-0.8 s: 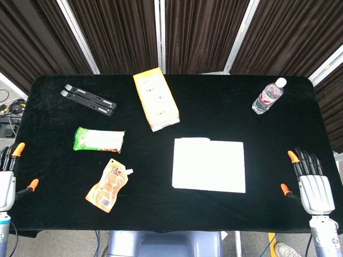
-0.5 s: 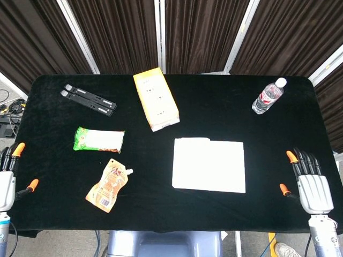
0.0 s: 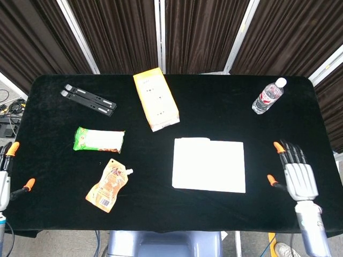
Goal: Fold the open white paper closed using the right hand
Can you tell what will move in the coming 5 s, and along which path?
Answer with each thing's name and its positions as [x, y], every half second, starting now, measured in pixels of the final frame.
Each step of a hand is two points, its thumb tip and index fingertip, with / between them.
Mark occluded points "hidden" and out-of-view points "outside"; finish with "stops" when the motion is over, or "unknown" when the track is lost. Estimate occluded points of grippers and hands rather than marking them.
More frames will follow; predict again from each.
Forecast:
white paper notebook: [208, 165] [208, 165] [208, 165] [208, 165] [208, 165] [208, 165] [208, 165] [209, 162] [219, 156] [233, 150] [238, 157]
left robot hand: [33, 180]/[17, 143] [31, 179]/[14, 142] [29, 178]/[10, 141] [24, 182]/[4, 145] [22, 183]/[1, 146] [21, 182]/[0, 145] [19, 182]/[0, 145] [18, 181]/[0, 145] [19, 181]/[0, 145] [22, 182]/[0, 145] [29, 182]/[10, 146]
right robot hand: [269, 176]/[275, 143] [227, 173]/[229, 140] [202, 181]/[203, 149] [195, 189]/[195, 159] [194, 193]/[193, 163] [194, 191]/[193, 161] [192, 191]/[191, 161] [192, 185]/[193, 157] [199, 173]/[204, 148] [227, 168]/[237, 140] [256, 164]/[269, 138]

